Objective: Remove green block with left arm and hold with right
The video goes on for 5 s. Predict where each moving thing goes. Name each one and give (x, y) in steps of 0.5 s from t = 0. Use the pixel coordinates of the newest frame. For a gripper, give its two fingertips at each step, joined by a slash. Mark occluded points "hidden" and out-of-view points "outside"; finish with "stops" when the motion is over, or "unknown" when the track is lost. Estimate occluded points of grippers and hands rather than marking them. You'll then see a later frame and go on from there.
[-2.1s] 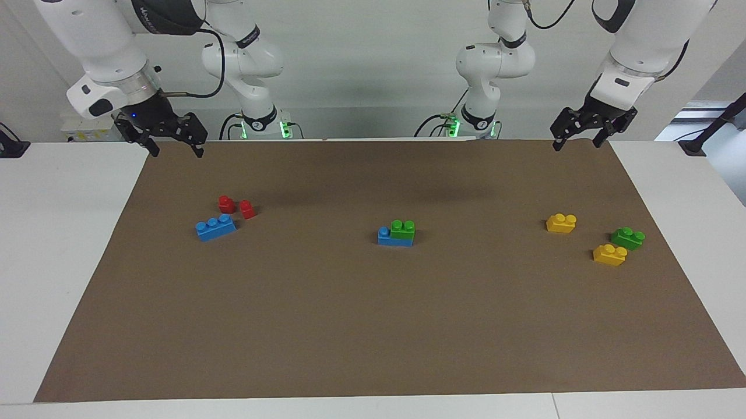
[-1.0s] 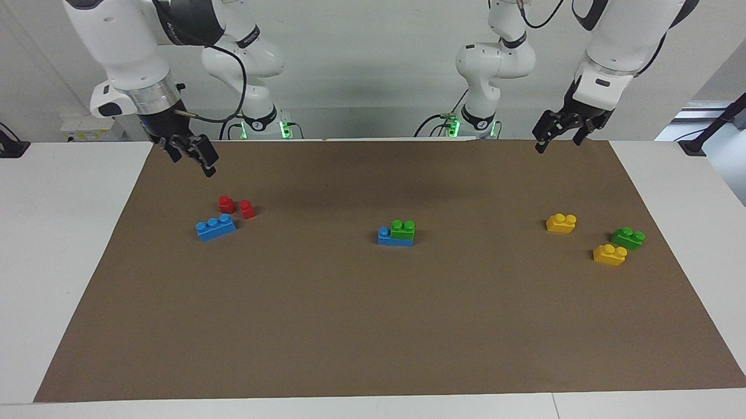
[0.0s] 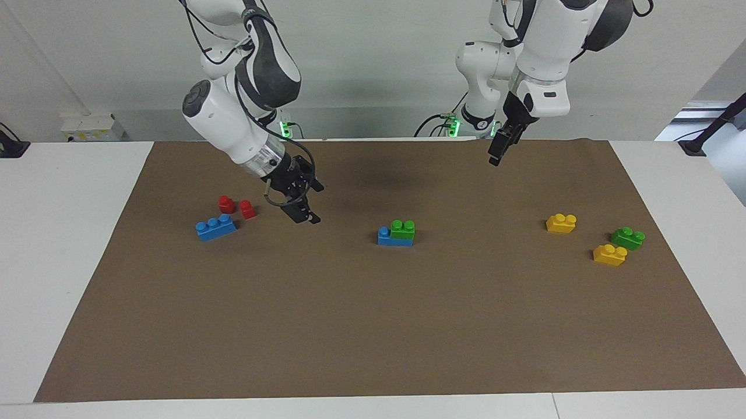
green block: (402, 229) (402, 229) (402, 229) (402, 229) (402, 229) (402, 229) (402, 229) (402, 229) (403, 228) (413, 223) (456, 209)
robot's left gripper: (496, 163)/(513, 143) (480, 179)/(481, 155) (441, 207)/(438, 180) (425, 225)/(419, 198) (417, 233)/(410, 207) (410, 236)/(403, 210) (409, 238)/(402, 213) (406, 237)/(402, 218) (402, 236)/(400, 227) (410, 228)/(408, 218) (472, 215)/(470, 204)
robot's right gripper: (321, 191)/(318, 221) (351, 203)/(349, 231) (369, 206)/(368, 233) (375, 217)/(372, 243) (379, 221)/(377, 246) (382, 228)/(380, 247) (383, 234)/(382, 243) (383, 234)/(382, 243) (384, 234)/(383, 243) (384, 234)/(383, 243) (371, 242)/(370, 252)

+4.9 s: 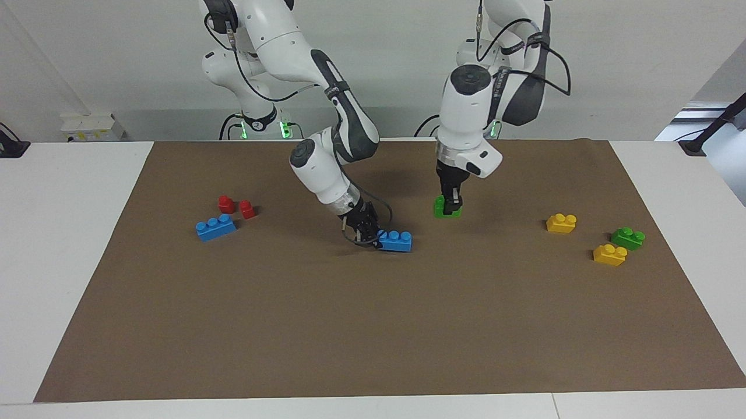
green block: (448, 208) (512, 215) (557, 238) (563, 261) (570, 270) stops
long blue block: (394, 241) (322, 245) (254, 240) (245, 245) stops
robot's left gripper: (464, 214)/(462, 203) (528, 223)/(527, 212) (559, 244)/(560, 234) (563, 268)/(564, 258) (570, 276)/(570, 266) (569, 282)/(574, 261) (560, 279)/(572, 257) (577, 242)/(604, 226) (583, 194)/(620, 186) (582, 157)/(621, 151) (575, 154)/(613, 150)
robot's right gripper: (376, 240)/(375, 250) (286, 240)/(285, 252) (240, 240)/(238, 250) (233, 245)/(231, 255) (233, 244)/(232, 256) (231, 235)/(227, 261) (211, 214)/(214, 241) (199, 172)/(217, 192) (170, 146)/(206, 153) (152, 148)/(193, 151) (152, 147)/(193, 150)

